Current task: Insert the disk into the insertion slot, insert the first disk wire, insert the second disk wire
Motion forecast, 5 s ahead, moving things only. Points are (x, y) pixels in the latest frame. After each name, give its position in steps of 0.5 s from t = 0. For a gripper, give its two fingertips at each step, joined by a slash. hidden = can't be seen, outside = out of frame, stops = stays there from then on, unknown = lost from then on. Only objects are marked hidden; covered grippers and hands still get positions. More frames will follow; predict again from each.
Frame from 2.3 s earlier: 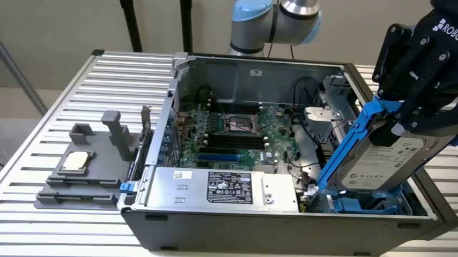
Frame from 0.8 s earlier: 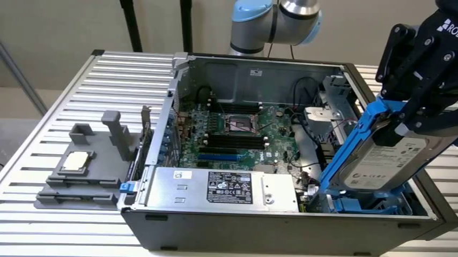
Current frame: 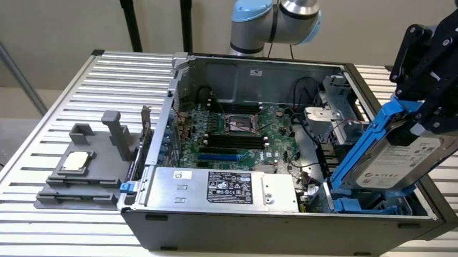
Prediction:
gripper: (387, 127)/(397, 142) (389, 127)/(399, 142) (389, 127)/(399, 142) (388, 126)/(397, 141) (386, 127)/(395, 142) (385, 130)/(394, 145) (384, 131)/(393, 146) (384, 131)/(393, 146) (384, 132)/(393, 147) stops

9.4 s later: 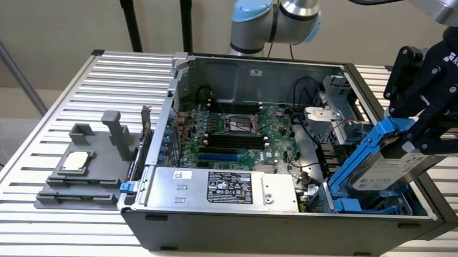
hard disk in blue caddy: (394, 159) (393, 160) (392, 161) (391, 162) (391, 163) (390, 163) (389, 163) (389, 163) (388, 162) (387, 162) (383, 166)

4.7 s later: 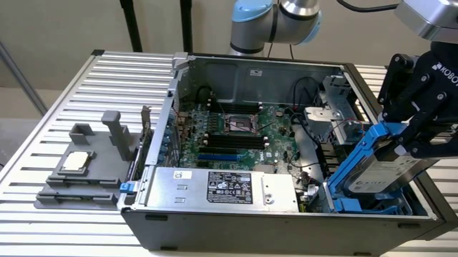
hard disk in blue caddy: (387, 161) (380, 170) (372, 178) (365, 187) (357, 195) stops
gripper: (375, 142)/(383, 157) (375, 142)/(383, 157) (374, 139)/(384, 160) (374, 139)/(384, 160) (374, 139)/(384, 160) (375, 140)/(386, 160) (390, 141)/(401, 161) (398, 146)/(410, 166) (399, 150)/(411, 170) (401, 154)/(413, 174) (397, 158)/(409, 178)

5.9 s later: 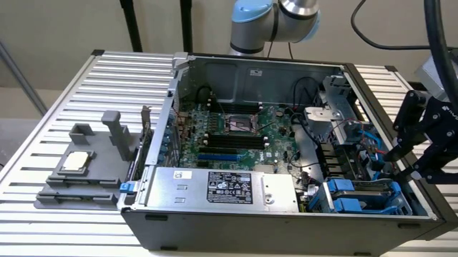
gripper: (388, 160)/(398, 179) (382, 159)/(391, 176) (378, 162)/(384, 175) (376, 164)/(380, 173) (375, 163)/(379, 172) (373, 158)/(381, 174) (369, 156)/(379, 175) (364, 156)/(375, 175) (365, 162)/(376, 182) (370, 171)/(381, 192) (377, 173)/(389, 194)

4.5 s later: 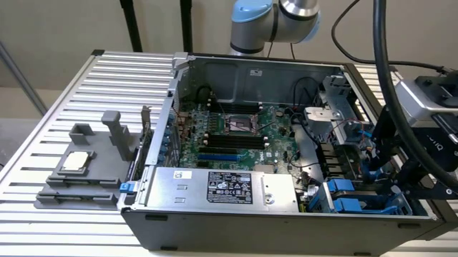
gripper: (370, 171)/(381, 192) (377, 173)/(389, 194) (383, 172)/(395, 194) (383, 171)/(395, 192) (383, 169)/(395, 190) (382, 168)/(393, 189) (381, 166)/(392, 187) (382, 164)/(392, 185) (383, 165)/(393, 186) stops

